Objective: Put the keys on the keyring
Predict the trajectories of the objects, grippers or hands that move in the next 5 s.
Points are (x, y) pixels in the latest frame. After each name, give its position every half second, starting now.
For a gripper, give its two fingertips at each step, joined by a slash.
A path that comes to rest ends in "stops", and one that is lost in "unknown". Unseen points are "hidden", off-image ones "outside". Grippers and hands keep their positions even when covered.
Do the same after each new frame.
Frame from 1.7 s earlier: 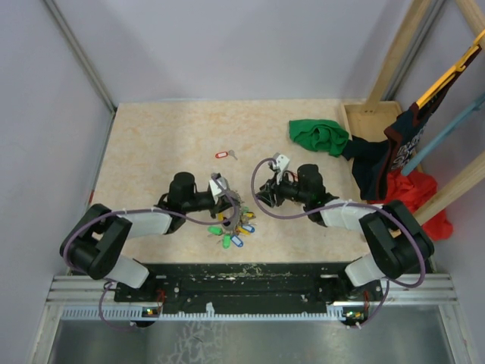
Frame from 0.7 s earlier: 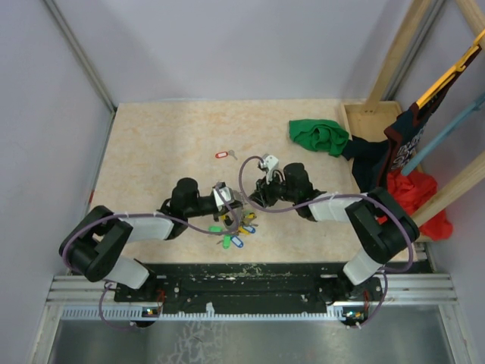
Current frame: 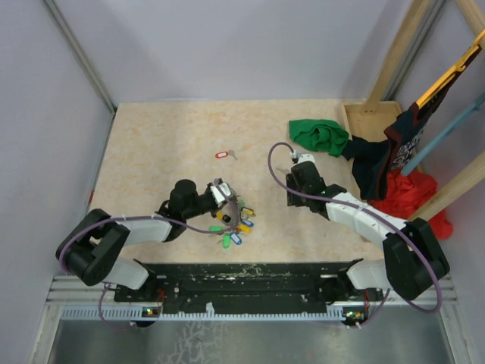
key with yellow tag: hidden hidden hidden hidden hidden (295, 194) (292, 203) (292, 203) (292, 203) (291, 203) (288, 202)
robot's right gripper: (289, 197)/(299, 196) (292, 203)/(303, 202) (279, 200)/(290, 199) (283, 197)/(293, 195) (298, 188)/(302, 187) (294, 183)/(297, 183) (292, 200)/(296, 200) (285, 197)/(291, 195) (284, 199)/(288, 197) (285, 200)/(286, 199) (283, 197)/(284, 197)

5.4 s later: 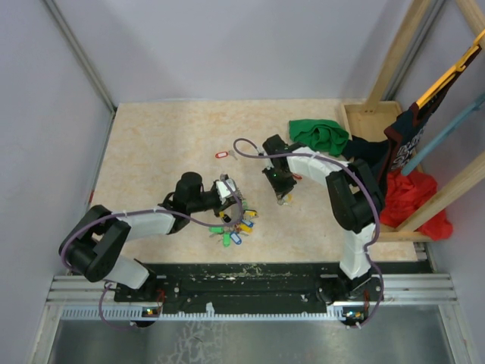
key with yellow tag: (285, 199) (283, 200) (283, 200) hidden hidden hidden hidden (263, 200) (249, 204) (244, 205) (243, 206)
robot's right gripper: (278, 198)/(281, 197) (278, 196)/(282, 194) (276, 194)/(280, 192) (276, 196)/(279, 195) (277, 197)/(279, 196) (279, 198)/(279, 198) (275, 197)/(276, 197) (262, 195)/(263, 195) (251, 201)/(251, 201) stops

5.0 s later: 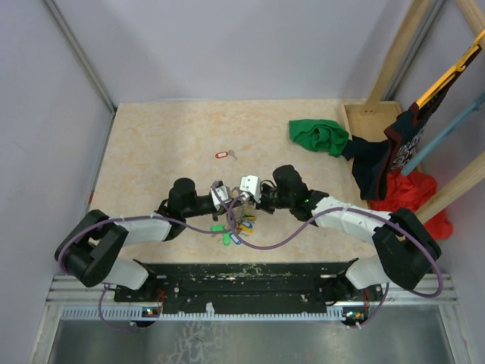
key with yellow tag: (243, 206) (243, 206) (243, 206) (243, 206) (244, 206) (249, 209) (264, 213) (270, 208) (271, 203) (274, 200) (274, 200)
robot's right gripper: (248, 202)/(249, 202) (249, 203)/(249, 203) (249, 203)/(249, 202) (249, 203)/(249, 202) (248, 204)/(249, 203) (255, 206)/(256, 205) (273, 214)/(273, 214) (272, 201)/(272, 201) (272, 196)/(272, 196) (276, 194)/(276, 193) (269, 189)/(272, 188)

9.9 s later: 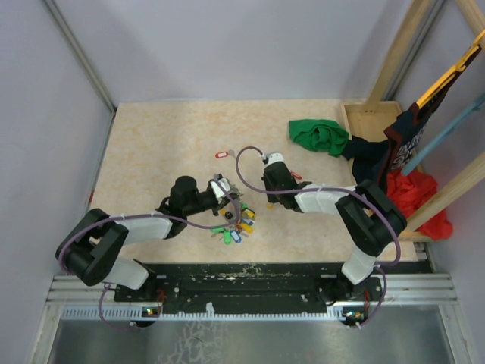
key with yellow tag: (271, 202) (271, 204) (271, 205) (271, 205) (269, 205) (256, 203) (247, 206) stops
robot's right gripper: (269, 193)/(272, 192) (270, 195)/(272, 194) (270, 196)/(272, 195) (270, 198)/(272, 197) (269, 195)/(269, 195) (256, 196)/(256, 195) (250, 200)/(251, 199) (246, 200)/(246, 199) stops

